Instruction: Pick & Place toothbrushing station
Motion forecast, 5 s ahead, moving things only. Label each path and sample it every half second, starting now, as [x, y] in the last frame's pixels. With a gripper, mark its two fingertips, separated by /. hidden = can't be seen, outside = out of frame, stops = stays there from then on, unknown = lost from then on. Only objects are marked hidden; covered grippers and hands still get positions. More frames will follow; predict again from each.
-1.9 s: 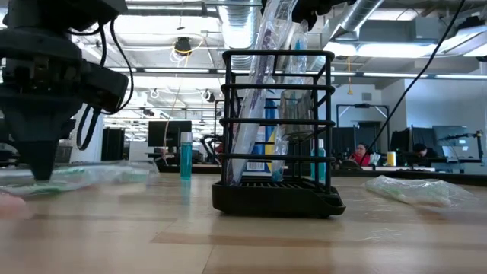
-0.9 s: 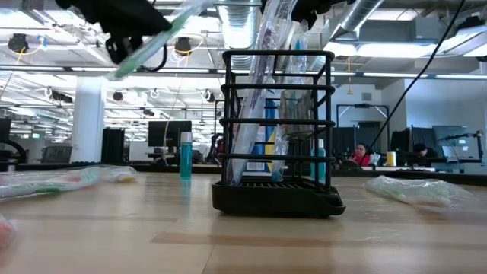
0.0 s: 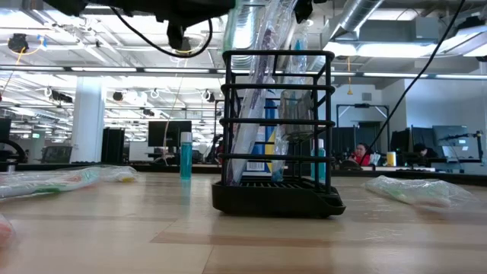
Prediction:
wrapped green toothbrush: [238, 4] [259, 4] [263, 6] [263, 2] [285, 4] [293, 8] [291, 20] [288, 38] [285, 61] [283, 81] [284, 92]
robot's left gripper: [234, 6]/[234, 6] [257, 4]/[257, 3] [258, 7]/[259, 6] [251, 1]/outside [234, 15]/[235, 8] stops
robot's right gripper: outside outside outside outside outside outside outside outside [286, 8]/[286, 8] [276, 38]/[276, 38] [278, 48]/[278, 49]

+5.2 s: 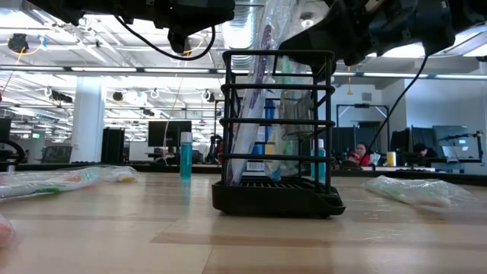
wrapped green toothbrush: [285, 94] [288, 97] [286, 99] [279, 102] stops
robot's left gripper: [233, 12]/[234, 5] [233, 12]/[234, 5] [233, 12]/[234, 5] [233, 12]/[234, 5] [233, 12]/[234, 5] [233, 10]/[234, 2] [234, 8]/[234, 0] outside outside stops
robot's right gripper: [280, 53]/[279, 55] [285, 60]/[282, 63] [292, 68]/[287, 74] [331, 81]/[326, 88] [407, 114]/[403, 121] [467, 130]/[467, 138] outside outside outside outside outside

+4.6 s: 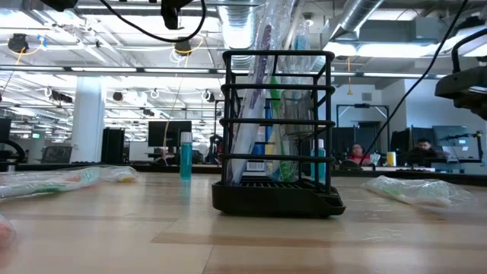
wrapped blue and white toothbrush: hidden hidden hidden hidden hidden hidden hidden [408, 132] [380, 103] [333, 54] [291, 13]
robot's right gripper: outside outside outside outside outside outside outside [424, 149]/[424, 150] [369, 100]/[370, 100] [326, 55]/[326, 55] [290, 20]/[290, 20]

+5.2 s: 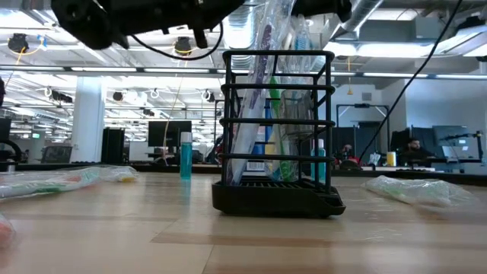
wrapped blue and white toothbrush: [283, 9] [282, 8] [281, 7] [280, 6] [280, 6] [278, 6] [265, 4] [255, 8] [249, 19] [249, 42] [253, 71]
robot's left gripper: outside outside outside outside outside outside outside outside outside outside [263, 23]/[263, 22]
robot's right gripper: [286, 17]/[286, 17] [286, 16]/[286, 17] [281, 13]/[281, 14] stops

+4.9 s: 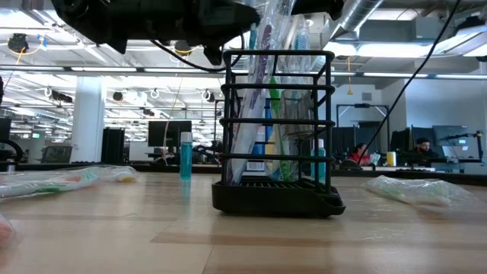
wrapped blue and white toothbrush: [253, 65] [253, 95] [253, 102] [252, 106] stops
robot's left gripper: [262, 17]/[261, 16] [267, 51]/[267, 49] [267, 54]/[267, 51] [266, 66]/[264, 59] [264, 70]/[261, 60] [220, 69]/[215, 54] [174, 116]/[173, 105] [139, 148]/[141, 141] [116, 154]/[120, 150] [104, 159]/[109, 157] [102, 172]/[107, 172]

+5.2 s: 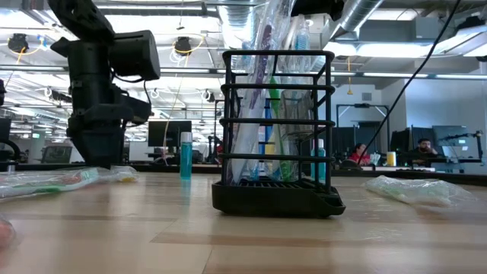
wrapped purple toothbrush: [95, 172] [96, 171] [112, 145] [138, 102] [164, 59] [189, 22] [210, 1] [222, 0] [222, 0] [222, 0] [218, 0]
robot's left gripper: [101, 178]/[106, 178] [103, 181]/[103, 181] [113, 165]/[113, 165] [143, 113]/[143, 113] [188, 42]/[188, 42] outside outside outside outside stops
robot's right gripper: [280, 12]/[281, 16] [280, 12]/[281, 16] [280, 12]/[282, 16] [279, 10]/[281, 14] outside/[275, 3] outside outside outside outside outside outside

